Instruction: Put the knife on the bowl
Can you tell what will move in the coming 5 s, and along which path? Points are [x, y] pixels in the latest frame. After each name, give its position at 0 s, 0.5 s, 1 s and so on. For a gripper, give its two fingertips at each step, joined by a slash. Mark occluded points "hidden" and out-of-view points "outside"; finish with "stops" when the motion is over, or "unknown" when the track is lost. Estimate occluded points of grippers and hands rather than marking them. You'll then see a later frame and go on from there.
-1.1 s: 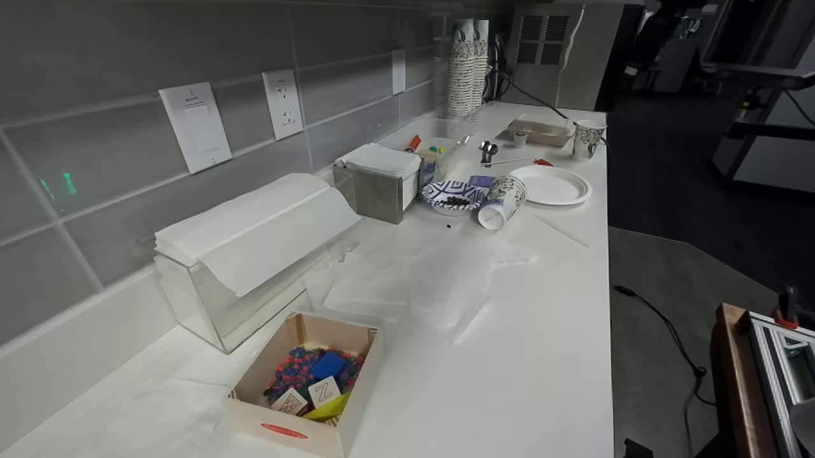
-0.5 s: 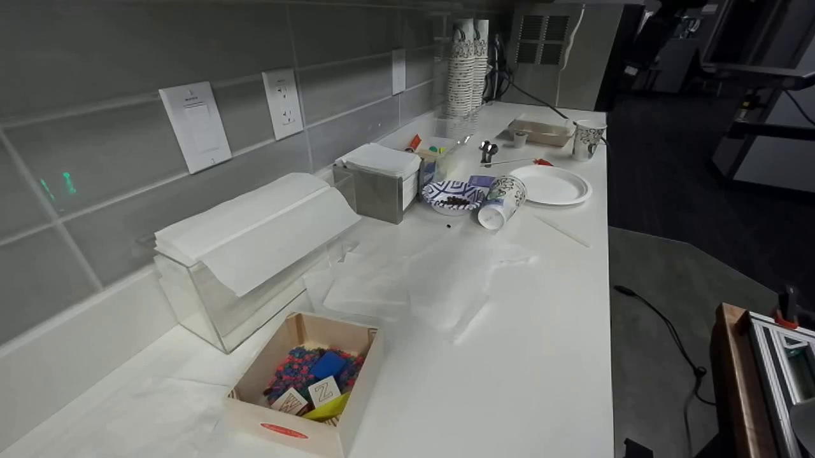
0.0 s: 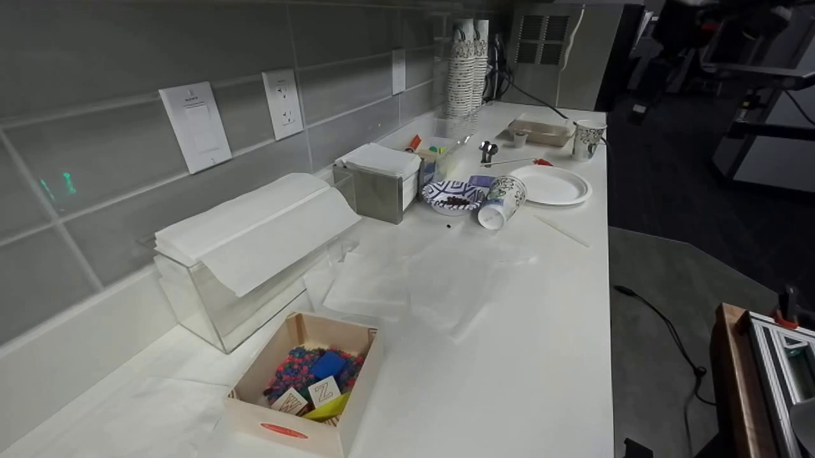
white plastic knife: [560, 230] [560, 230] [560, 230] [560, 230] [560, 230] [560, 230] [560, 230] [559, 230] [557, 212] [547, 205] [533, 203]
gripper: [650, 106]/[634, 125] [647, 169]/[627, 186] [620, 210]/[593, 224] [613, 224]/[585, 238] [608, 228]/[580, 241] [592, 231]/[563, 242] [573, 233]/[561, 237] [570, 234]/[566, 235] [568, 213]/[564, 214] [567, 184]/[562, 185] [566, 181]/[562, 182]

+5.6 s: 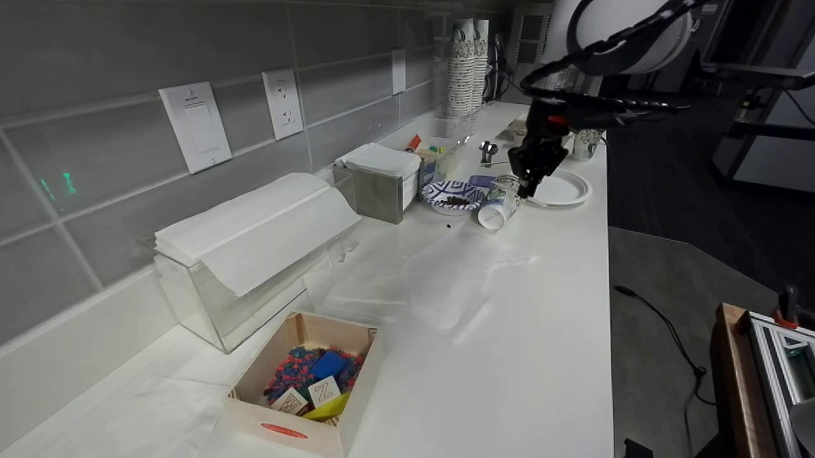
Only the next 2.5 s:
white plastic knife: [517, 201] [489, 200] [465, 199] stops
gripper: [528, 196]/[523, 197] [488, 192]/[483, 192] [470, 194]/[466, 194] [465, 194]/[452, 194] [477, 155]/[447, 153] [500, 120]/[484, 119]

